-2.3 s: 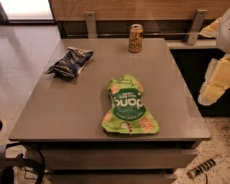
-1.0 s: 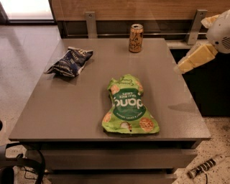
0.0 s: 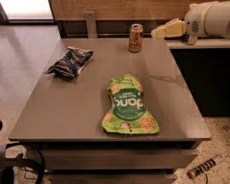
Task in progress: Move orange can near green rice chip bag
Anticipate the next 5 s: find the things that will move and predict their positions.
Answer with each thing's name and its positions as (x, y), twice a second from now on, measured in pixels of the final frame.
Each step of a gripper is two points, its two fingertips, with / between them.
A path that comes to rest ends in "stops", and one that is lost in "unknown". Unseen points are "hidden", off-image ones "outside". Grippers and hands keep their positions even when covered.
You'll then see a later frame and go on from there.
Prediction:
orange can: (136, 38) (136, 38) (136, 38) (136, 38) (136, 38) (136, 38) (134, 38) (131, 38) (130, 38) (132, 36) (141, 30)
robot gripper: (152, 34)/(190, 6) (151, 34)/(188, 7) (144, 35)/(179, 11) (134, 37)/(165, 16) (128, 41)/(156, 23) (125, 42)/(151, 30) (125, 41)/(142, 33) (125, 40)/(134, 35) (124, 40)/(134, 36) (125, 38)/(135, 33) (134, 32)/(144, 27)

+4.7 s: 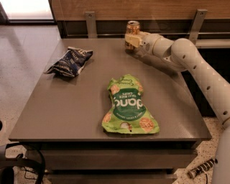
orange can: (132, 35) (145, 28) (158, 22) (173, 24) (180, 33) (179, 47) (171, 68) (168, 77) (167, 84) (166, 89) (166, 89)
robot gripper: (126, 37)/(136, 33) (138, 30)/(149, 25) (151, 24)/(162, 19) (164, 26)/(177, 21) (171, 35)/(185, 30) (170, 50)/(184, 44) (161, 72)/(176, 66) (158, 82)/(174, 74) (157, 89)/(173, 81) (157, 94)/(173, 85) (157, 95)/(172, 86)

